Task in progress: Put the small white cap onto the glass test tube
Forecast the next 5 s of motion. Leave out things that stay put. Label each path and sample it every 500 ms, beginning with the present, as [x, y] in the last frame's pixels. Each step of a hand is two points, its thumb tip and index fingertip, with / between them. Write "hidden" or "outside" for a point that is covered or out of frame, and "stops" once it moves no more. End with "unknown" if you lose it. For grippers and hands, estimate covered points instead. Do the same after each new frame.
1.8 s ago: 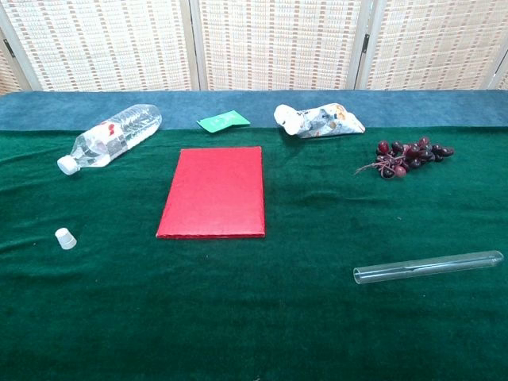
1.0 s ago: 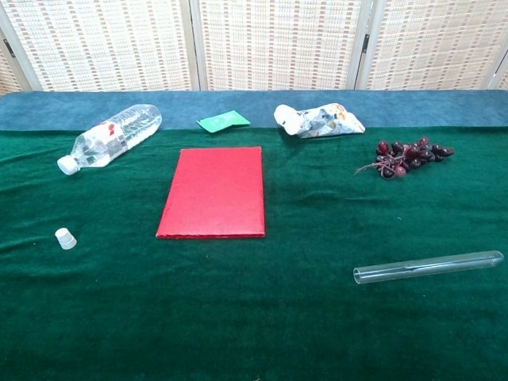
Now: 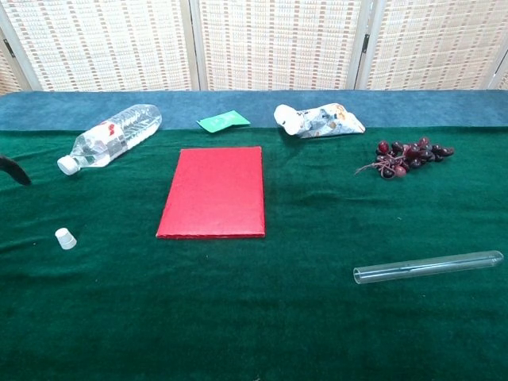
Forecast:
small white cap: [66, 239] [66, 239] [65, 239] [52, 240] [51, 240] [47, 239] [33, 235] stops
left hand: [0, 208]/[29, 184] [27, 234]/[76, 220] [32, 245]/[78, 233] [9, 248]/[55, 235] [29, 246]/[73, 235] [16, 248]/[56, 240] [0, 242]/[34, 230] [0, 240]/[32, 215] [1, 240]/[35, 202] [10, 246]/[47, 206] [22, 239]/[43, 217]

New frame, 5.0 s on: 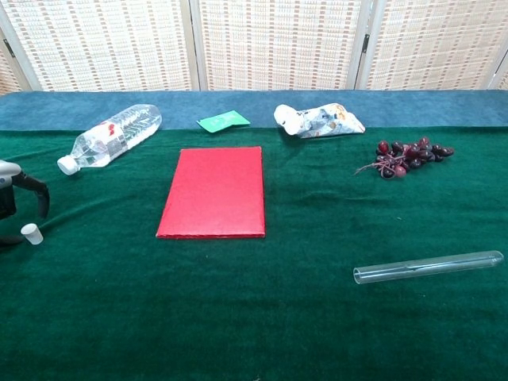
small white cap: [32, 234] [32, 234] [32, 234] [33, 232] [26, 219] [19, 215] [14, 221] [14, 226] [13, 229] [15, 218] [23, 156]
glass test tube: [428, 268] [428, 268] [428, 268] [428, 268] [428, 268] [428, 268] [428, 268] [428, 268] [427, 265] [424, 262] [395, 199]
left hand: [22, 239]/[43, 217] [25, 238]/[39, 225] [27, 236]/[39, 225] [29, 233]/[40, 225] [21, 219]/[33, 211] [13, 215]/[25, 206] [9, 222]/[20, 212] [8, 227]/[19, 217] [7, 229]/[19, 220] [8, 219]/[20, 210] [14, 157]/[26, 144]
right hand: outside outside outside outside outside [486, 228]/[450, 181] [447, 280]/[417, 242] [439, 278]/[421, 250] [434, 273]/[424, 256] [432, 269]/[421, 254] [405, 210]/[396, 191]

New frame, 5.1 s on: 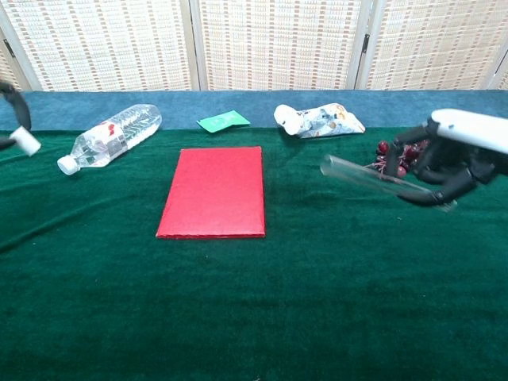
small white cap: [25, 141] [65, 59] [105, 54] [138, 61] [151, 54] [158, 52] [156, 51] [154, 50] [154, 50] [153, 53] [152, 63]
glass test tube: [388, 183] [280, 146] [240, 136] [226, 129] [222, 128] [220, 126] [220, 124] [219, 122] [216, 120] [208, 121] [211, 126]
left hand: [15, 142]/[27, 129] [53, 59]/[66, 45] [92, 56]/[105, 39] [126, 61]/[138, 43] [139, 56]/[151, 38] [147, 54]/[158, 36] [145, 54]/[156, 36] [142, 52]/[153, 34] [144, 53]/[155, 35] [148, 58]/[159, 41] [144, 65]/[165, 49]
right hand: [398, 195]/[391, 175] [293, 163]/[288, 143] [255, 153]/[251, 139] [239, 148]/[237, 135] [234, 146]/[233, 133] [233, 143]/[231, 131] [232, 141]/[231, 128] [231, 139]/[231, 127] [227, 136]/[228, 125] [218, 138]/[219, 125] [220, 141]/[220, 128]

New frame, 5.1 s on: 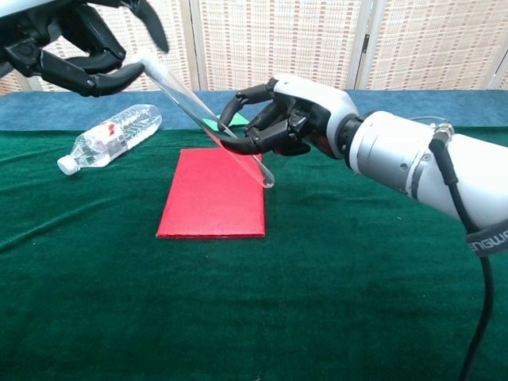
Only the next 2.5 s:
small white cap: [152, 66] [173, 122] [241, 207] [257, 245] [256, 256] [256, 256]
glass test tube: [213, 127] [249, 150] [313, 213] [326, 237] [321, 238] [321, 238]
left hand: [143, 67]/[166, 51] [109, 88]/[147, 8] [49, 104]/[83, 29] [35, 118]/[67, 46] [9, 119]/[37, 48] outside
right hand: [221, 142]/[221, 129] [257, 160]/[254, 146] [319, 220]/[313, 205] [337, 241]/[326, 226] [381, 196]/[330, 164] outside

